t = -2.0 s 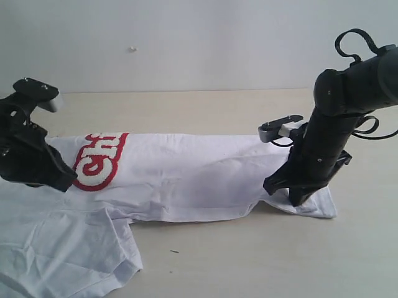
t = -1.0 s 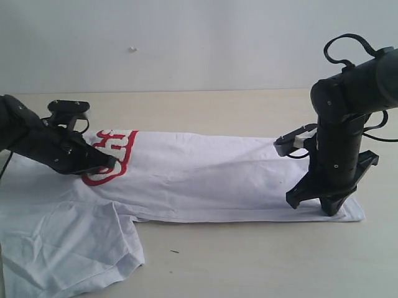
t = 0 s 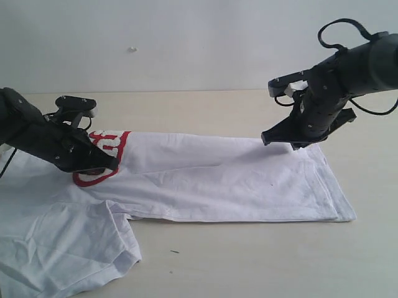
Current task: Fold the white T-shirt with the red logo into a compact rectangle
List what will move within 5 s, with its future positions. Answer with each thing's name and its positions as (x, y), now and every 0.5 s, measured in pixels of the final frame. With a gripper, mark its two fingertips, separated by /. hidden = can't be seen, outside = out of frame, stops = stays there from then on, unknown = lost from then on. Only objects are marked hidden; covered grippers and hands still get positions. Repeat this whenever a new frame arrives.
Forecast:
white T-shirt with red logo: (137, 196) (152, 194) (155, 193) (155, 193) (155, 193) (155, 193) (155, 192) (176, 178) (190, 173) stops
robot's left gripper: (104, 169)/(105, 169) (99, 159)/(99, 159) (80, 143)/(83, 144) (104, 215)/(110, 223) (113, 263)/(126, 292) (108, 256)/(124, 288) (108, 272)/(109, 275) (106, 203)/(106, 207) (137, 140)/(136, 143) (158, 128)/(153, 145) (117, 149)/(118, 162)
robot's right gripper: (293, 148)/(301, 145) (319, 148)/(319, 148) (324, 138)/(324, 138) (305, 110)/(305, 110) (315, 98)/(315, 98) (322, 86)/(322, 86) (321, 86)/(322, 86) (317, 86)/(317, 86) (316, 83)/(316, 82) (313, 87)/(314, 87) (313, 89)/(314, 89)

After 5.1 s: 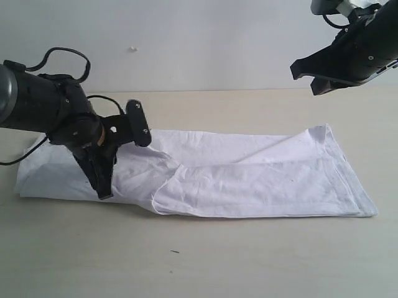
white T-shirt with red logo: (191, 173) (187, 175) (180, 179) (172, 182) (167, 184) (167, 184) (166, 184) (166, 185) (166, 185) (177, 177) (216, 173)
robot's left gripper: (109, 157)/(111, 165) (67, 213)/(67, 214) (61, 205)/(61, 205) (44, 210)/(44, 211) (22, 194)/(22, 195) outside outside/(7, 180) outside/(19, 178) (11, 190)/(15, 189) (43, 120)/(47, 119) (172, 57)/(176, 56)
robot's right gripper: (314, 90)/(314, 90) (314, 93)/(314, 93) (314, 93)/(314, 93) (314, 93)/(314, 93) (314, 93)/(314, 93) (314, 90)/(314, 90) outside outside outside outside outside

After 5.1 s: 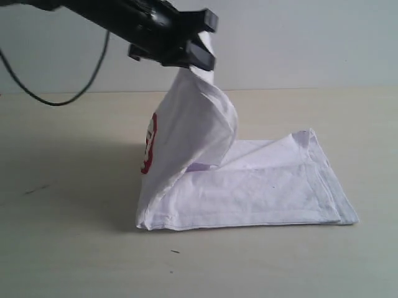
white T-shirt with red logo: (229, 173) (249, 179) (255, 182) (255, 182) (255, 182) (255, 182) (253, 181) (250, 179) (300, 164) (323, 171) (317, 176)
robot's left gripper: (214, 69)/(218, 68) (282, 103)/(303, 104) (218, 95)/(239, 100) (125, 80)/(144, 84) (27, 73)/(48, 76) (21, 50)/(42, 50) (20, 47)/(42, 47) (21, 47)/(43, 47) stops
robot's right gripper: outside outside outside (328, 83)/(355, 83) (310, 158)/(333, 159) (302, 175)/(323, 176) (307, 173)/(313, 173) (309, 138)/(311, 138) (370, 100)/(372, 99) outside (363, 128)/(373, 125)

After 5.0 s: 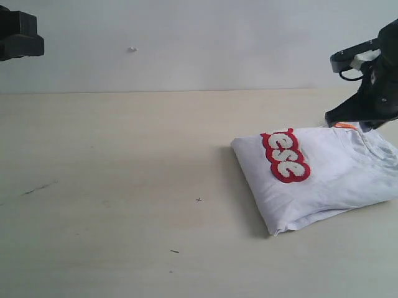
white T-shirt with red logo: (317, 176) (306, 178) (267, 188) (228, 196) (212, 198) (197, 199) (190, 200) (185, 195) (182, 192) stops
robot's left gripper: (24, 48)/(45, 47) (30, 55)/(51, 54) (29, 50)/(50, 49) (36, 51)/(57, 50) (27, 38)/(48, 37) (27, 37)/(48, 36) (28, 37)/(49, 36) (28, 37)/(49, 36) (13, 20)/(35, 19) outside outside
robot's right gripper: (363, 128)/(373, 125) (300, 191)/(300, 191) (224, 209)/(224, 209) (180, 203)/(180, 203) (253, 184)/(253, 184) (224, 189)/(224, 189) (180, 164)/(181, 163) (168, 169)/(169, 169) (166, 110)/(167, 110) (221, 37)/(222, 37) outside

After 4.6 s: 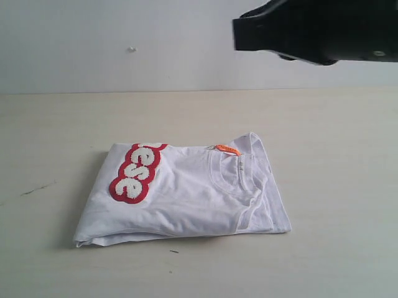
robot's right gripper: (242, 22)/(243, 22) outside outside outside outside stops

